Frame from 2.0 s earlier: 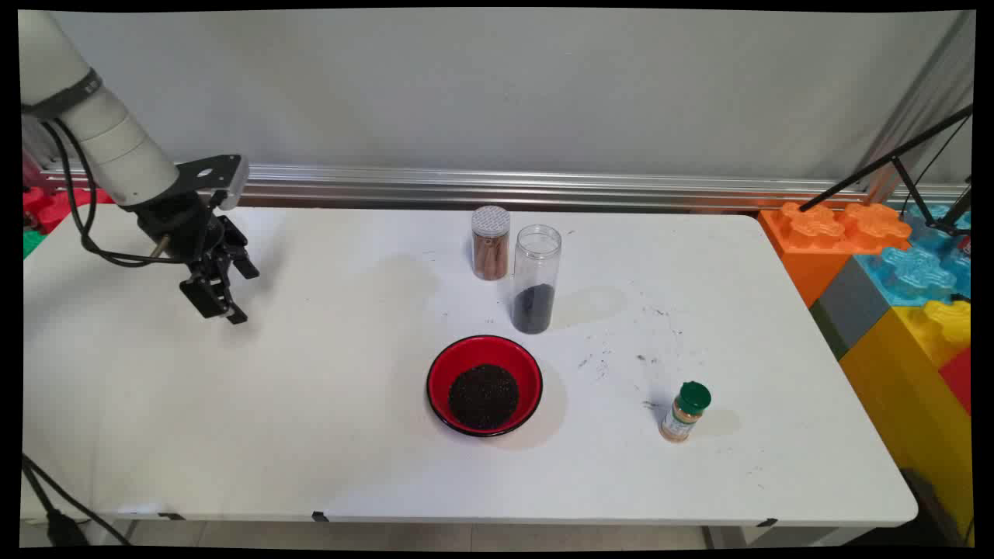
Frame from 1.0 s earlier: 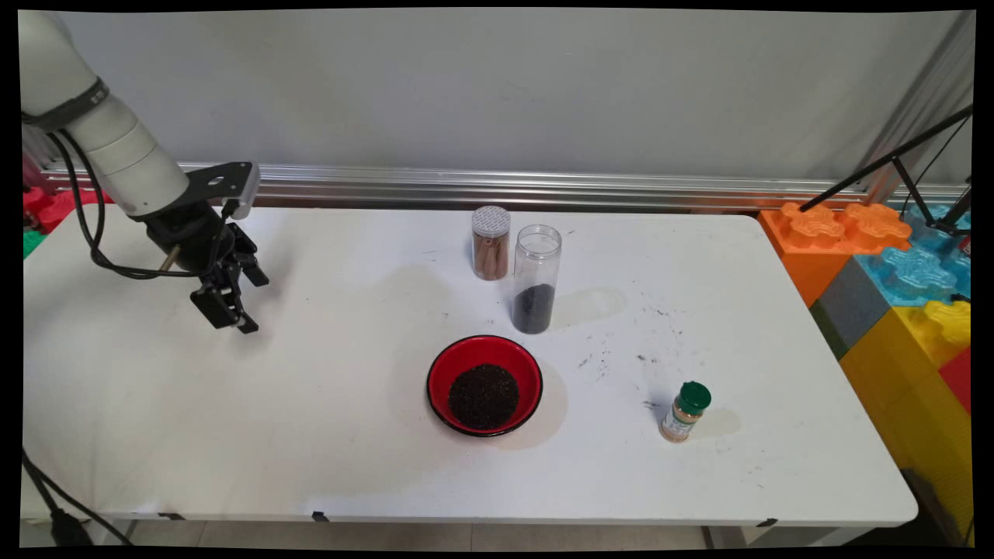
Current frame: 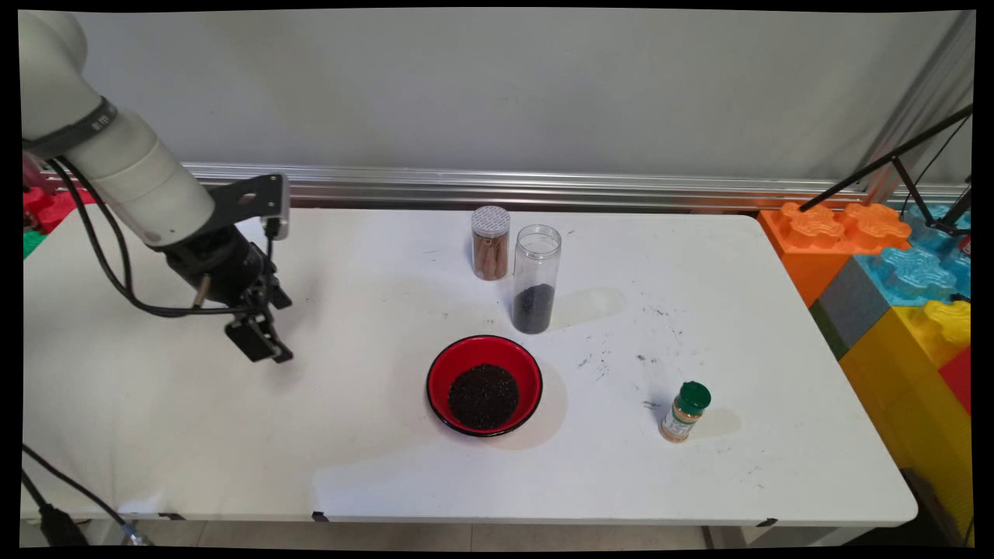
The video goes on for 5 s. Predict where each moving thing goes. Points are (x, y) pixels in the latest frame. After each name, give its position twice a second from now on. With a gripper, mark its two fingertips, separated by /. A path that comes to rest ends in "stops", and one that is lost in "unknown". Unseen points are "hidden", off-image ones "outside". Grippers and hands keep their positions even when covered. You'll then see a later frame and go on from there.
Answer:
black two-finger gripper: (289, 357)/(287, 304) (350, 352)/(340, 300) (407, 327)/(393, 279) (467, 309)/(448, 262) (492, 300)/(475, 253) (495, 292)/(484, 246) (497, 292)/(489, 249) (512, 294)/(503, 253) (529, 291)/(518, 252) (543, 286)/(529, 247) (548, 283)/(533, 244)

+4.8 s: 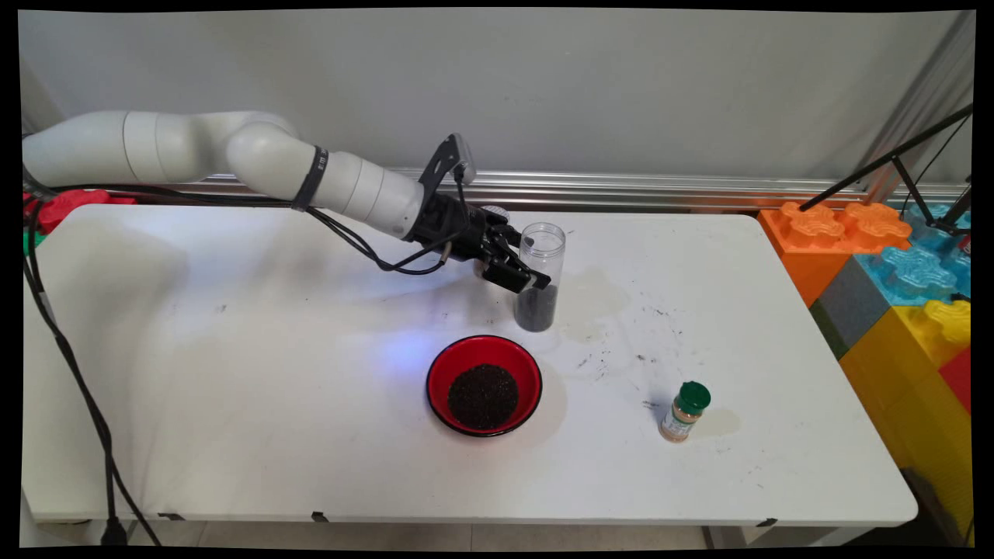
clear plastic jar of black seeds: (539, 276) (539, 276) (539, 276) (540, 276) (540, 279) (542, 275) (541, 254) (539, 241) (544, 231) (535, 235) (520, 250)
black two-finger gripper: (547, 283)/(533, 244) (550, 283)/(535, 244) (553, 281)/(539, 246) (557, 277)/(546, 248) (556, 279)/(547, 251) (559, 275)/(549, 246) (556, 259)/(550, 225) (550, 248)/(548, 213) (555, 240)/(556, 203) (539, 254)/(550, 212) (521, 275)/(540, 230)

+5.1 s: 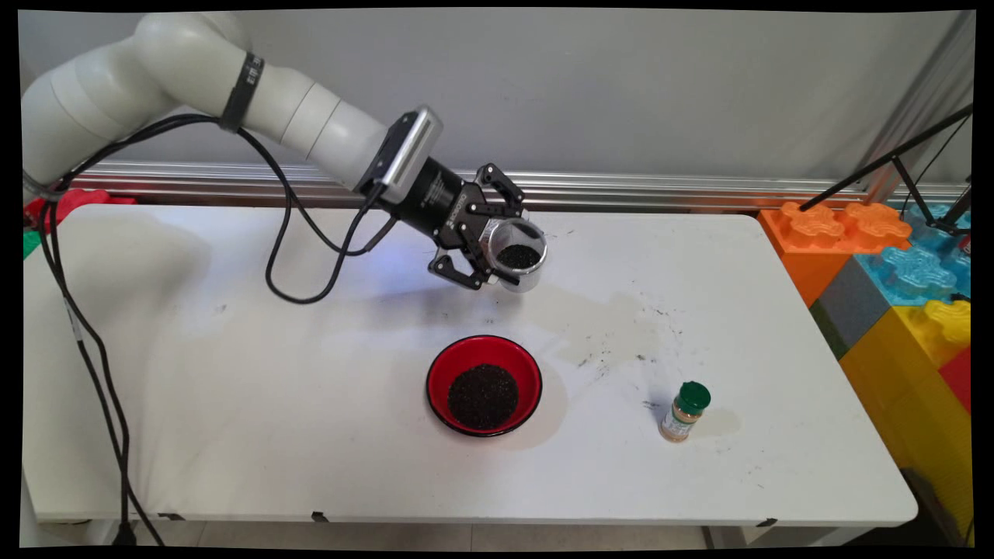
clear plastic jar of black seeds: (516, 255) (504, 278) (504, 277) (506, 269) (506, 270) (506, 271) (508, 270) (515, 267) (522, 261) (531, 255) (536, 249)
black two-finger gripper: (516, 281)/(537, 236) (501, 312)/(534, 267) (495, 306)/(531, 267) (495, 297)/(530, 261) (493, 297)/(527, 269) (490, 298)/(523, 274) (491, 297)/(523, 276) (498, 292)/(527, 275) (506, 286)/(533, 270) (517, 280)/(540, 266) (522, 276)/(544, 262)

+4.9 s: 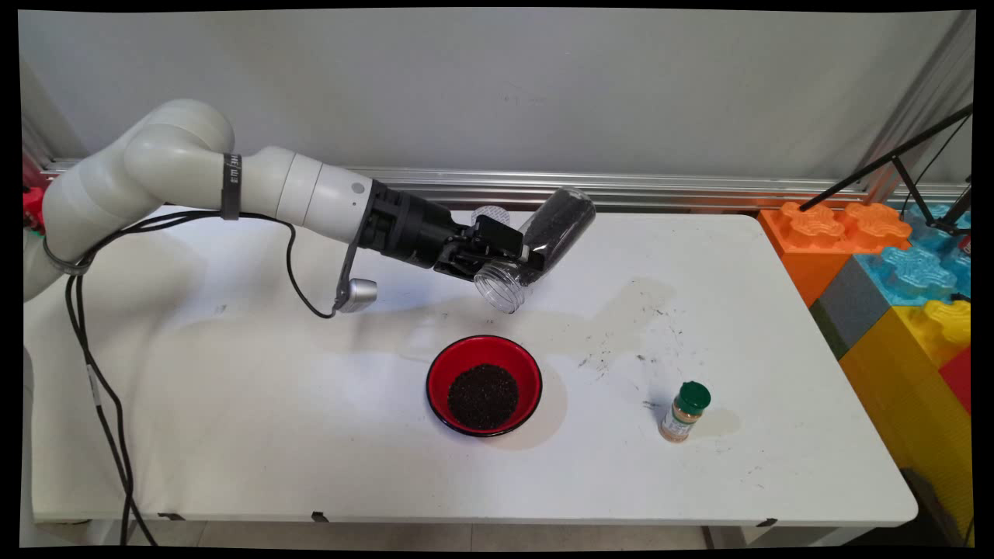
clear plastic jar of black seeds: (536, 250) (537, 248) (540, 251) (546, 254) (550, 253) (554, 250) stops
black two-finger gripper: (522, 276)/(544, 262) (523, 274)/(545, 260) (527, 277)/(548, 264) (533, 279)/(552, 268) (538, 278)/(556, 267) (542, 275)/(559, 264) stops

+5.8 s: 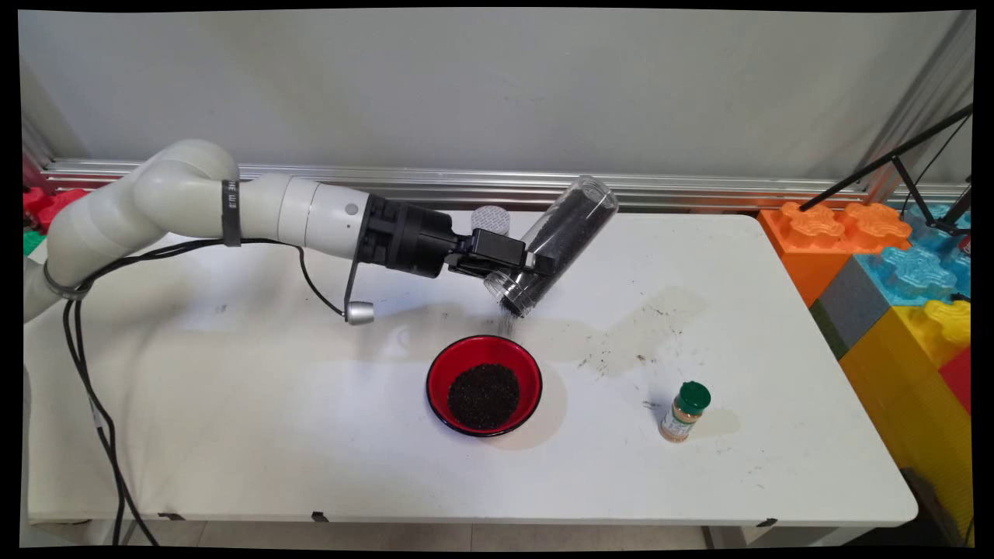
clear plastic jar of black seeds: (553, 245) (553, 244) (554, 241) (556, 236) (557, 230) (558, 226) (558, 224) (556, 222) (551, 227) (543, 234) (533, 240)
black two-finger gripper: (536, 272)/(553, 266) (536, 270)/(553, 266) (537, 267)/(553, 264) (537, 261)/(553, 258) (539, 254)/(554, 252) (539, 251)/(553, 248) (539, 249)/(553, 247) (539, 247)/(553, 246) (534, 251)/(549, 249) (526, 258)/(543, 254) (515, 267)/(536, 256)

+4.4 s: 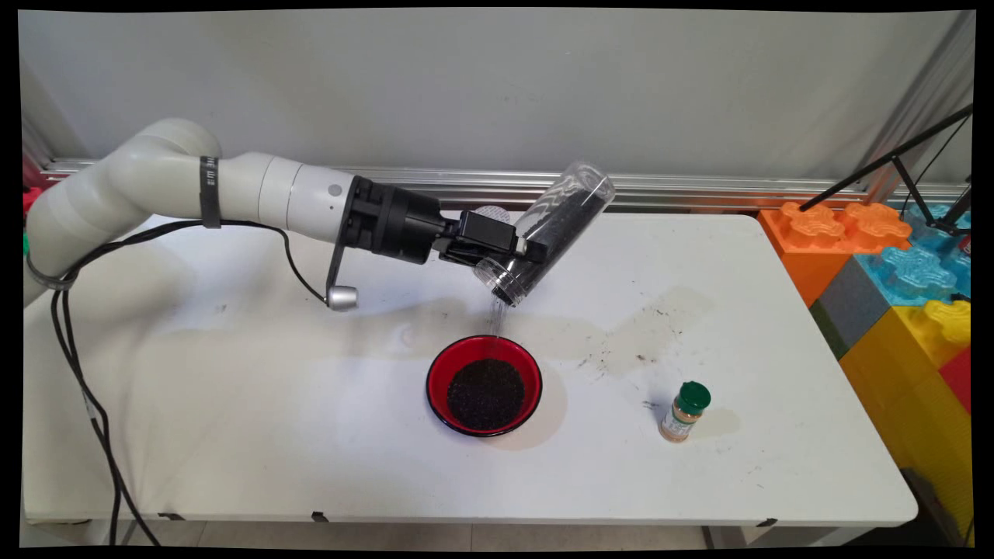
clear plastic jar of black seeds: (545, 233) (535, 239) (523, 243) (512, 247) (501, 250) (492, 254) (496, 256) (511, 253) (527, 251) (530, 260) (530, 270)
black two-finger gripper: (528, 256)/(545, 253) (518, 266)/(537, 256) (504, 272)/(530, 253) (493, 277)/(524, 251) (483, 281)/(517, 248) (478, 285)/(513, 245) (493, 287)/(523, 242) (515, 279)/(534, 236) (534, 268)/(543, 230) (540, 268)/(544, 234) (540, 275)/(542, 241)

